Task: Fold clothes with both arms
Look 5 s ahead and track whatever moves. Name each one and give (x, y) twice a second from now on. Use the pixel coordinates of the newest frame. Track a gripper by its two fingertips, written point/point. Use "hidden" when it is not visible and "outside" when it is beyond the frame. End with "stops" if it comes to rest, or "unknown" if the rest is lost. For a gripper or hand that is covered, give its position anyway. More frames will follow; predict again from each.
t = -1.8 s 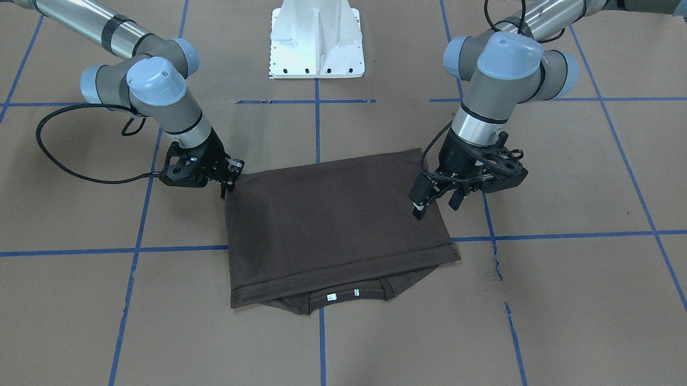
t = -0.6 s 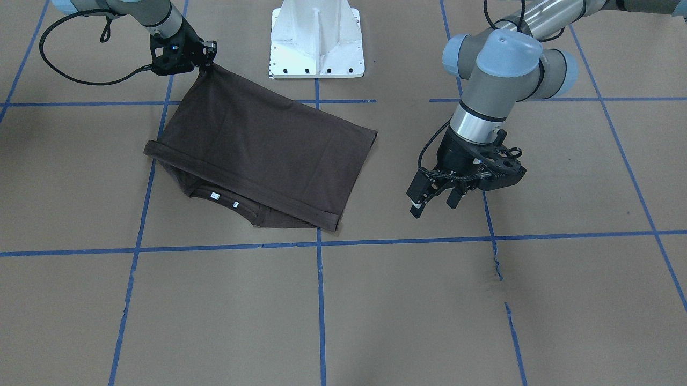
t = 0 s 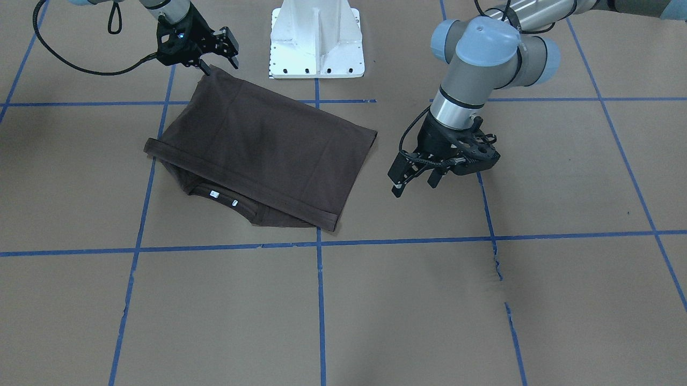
dark brown T-shirt: (262, 150) (262, 150) (262, 150) (262, 150) (261, 151) (275, 165) (298, 188) (321, 212) (326, 218) (326, 221) (326, 224)
robot's left gripper: (429, 186)/(396, 195) (396, 147)/(369, 161) (384, 130)/(361, 143) (378, 133)/(364, 141) (370, 137)/(369, 137) (386, 157)/(385, 158) (423, 220)/(422, 220) (410, 289)/(408, 290) (389, 311)/(387, 312) (403, 314)/(378, 319) (424, 273)/(382, 277)
robot's right gripper: (237, 69)/(212, 75) (252, 79)/(219, 89) (255, 81)/(221, 92) (256, 79)/(223, 91) (256, 79)/(222, 91) (254, 80)/(220, 91) (254, 79)/(220, 91) (254, 79)/(221, 91) (256, 77)/(222, 88) (256, 79)/(223, 90) (267, 92)/(231, 98)

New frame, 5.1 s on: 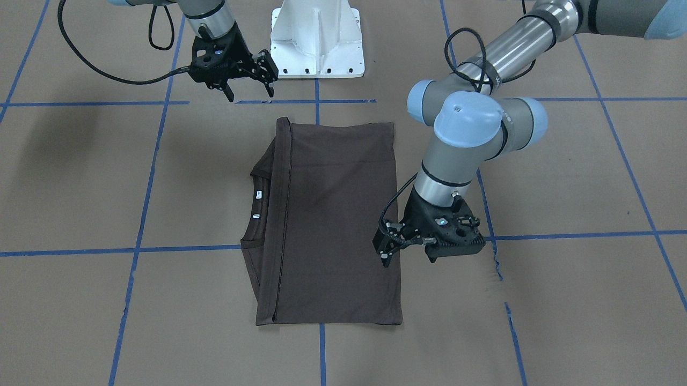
robot's left gripper: (429, 260)/(386, 264) (451, 213)/(411, 213) (453, 204)/(414, 204) (452, 202)/(413, 202) (452, 202)/(413, 202) (449, 200)/(410, 200) (446, 199)/(407, 198) (443, 197)/(404, 196) (429, 182)/(393, 185) (403, 144)/(374, 153) (402, 134)/(377, 145)
robot's right gripper: (272, 97)/(235, 101) (295, 120)/(258, 122) (305, 131)/(270, 131) (298, 129)/(264, 128) (292, 128)/(258, 127) (288, 130)/(254, 128) (272, 137)/(238, 135) (245, 133)/(208, 131) (262, 122)/(223, 123) (275, 113)/(235, 118) (276, 113)/(237, 118)

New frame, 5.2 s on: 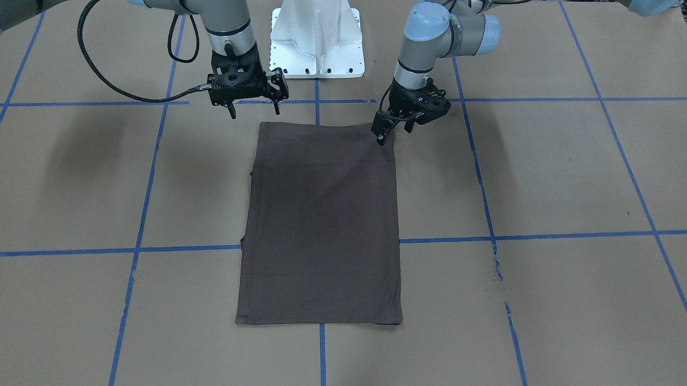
robot's left gripper: (406, 133)/(380, 144) (399, 129)/(376, 138) (390, 131)/(380, 135) (389, 130)/(380, 134) (383, 129)/(382, 129) (378, 122)/(377, 123) stops
robot's right gripper: (277, 113)/(237, 117) (276, 114)/(236, 118) (276, 112)/(236, 117) (277, 110)/(237, 115) (278, 110)/(238, 113) (291, 107)/(256, 101) (291, 126)/(264, 111) (292, 139)/(267, 123) stops

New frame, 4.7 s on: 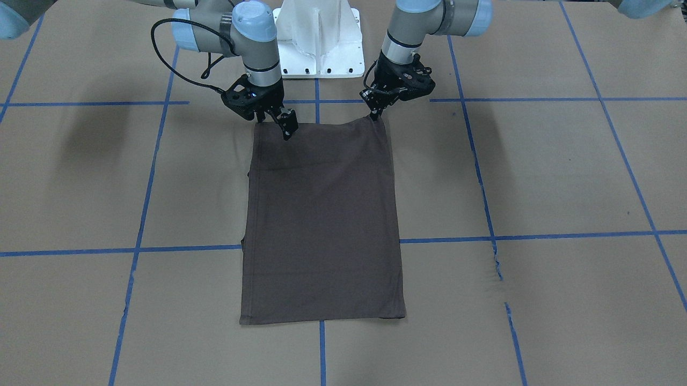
dark brown T-shirt: (322, 223) (322, 223) (322, 223) (322, 223) (322, 223) (324, 214) (326, 198) (328, 182) (331, 183) (333, 197) (335, 208)
robot's left gripper: (374, 119)/(373, 120) (374, 120)/(373, 120) (375, 120)/(373, 120) (375, 120)/(374, 120) (375, 120)/(374, 121) (375, 120)/(374, 121) (374, 111)/(373, 111) (366, 71)/(364, 71) (362, 86)/(361, 86) (379, 156)/(377, 157) (391, 186)/(390, 187)
robot's right gripper: (287, 139)/(263, 123) (287, 137)/(264, 121) (288, 136)/(266, 121) (286, 138)/(268, 126) (284, 137)/(276, 132) (283, 135)/(282, 134) (279, 122)/(279, 122) (281, 101)/(281, 101) (277, 123)/(276, 122) (288, 181)/(288, 181) (293, 217)/(293, 217)

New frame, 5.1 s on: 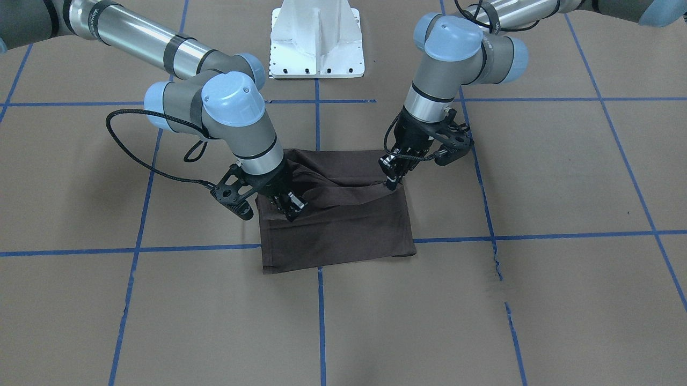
dark brown T-shirt: (335, 210) (335, 218) (335, 226) (335, 234) stops
robot's left gripper: (392, 190)/(391, 190) (421, 265)/(416, 269) (452, 280)/(427, 296) (445, 254)/(415, 267) (446, 244)/(414, 253) stops
robot's right gripper: (293, 220)/(293, 220) (283, 265)/(281, 264) (266, 298)/(240, 279) (297, 263)/(261, 247) (305, 233)/(267, 227) (305, 230)/(269, 226) (301, 236)/(272, 232) (300, 234)/(278, 232) (299, 231)/(281, 229) (301, 227)/(283, 225) (294, 226)/(291, 226)

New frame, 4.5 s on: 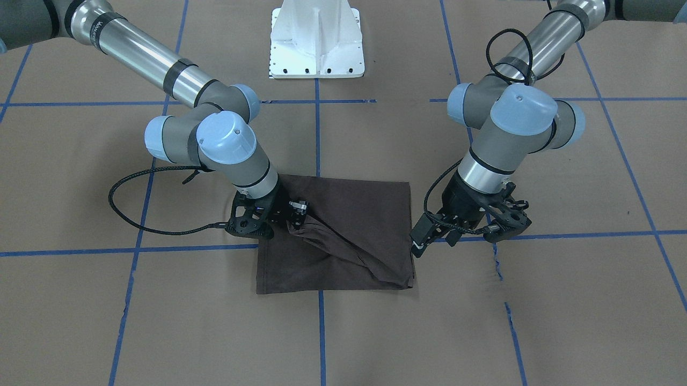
dark brown T-shirt: (335, 234) (335, 234) (335, 234) (332, 236) (327, 241) (322, 247) stops
robot's left gripper: (448, 245)/(416, 254) (447, 245)/(416, 254) (447, 245)/(416, 255) (448, 245)/(416, 255) (450, 246)/(418, 256) (474, 251)/(442, 259) (613, 236)/(566, 237) outside outside outside outside
robot's right gripper: (300, 227)/(283, 225) (293, 226)/(292, 226) (288, 236)/(287, 236) (267, 264)/(267, 264) (258, 278)/(254, 277) (223, 292)/(191, 288) (38, 278)/outside outside outside outside outside

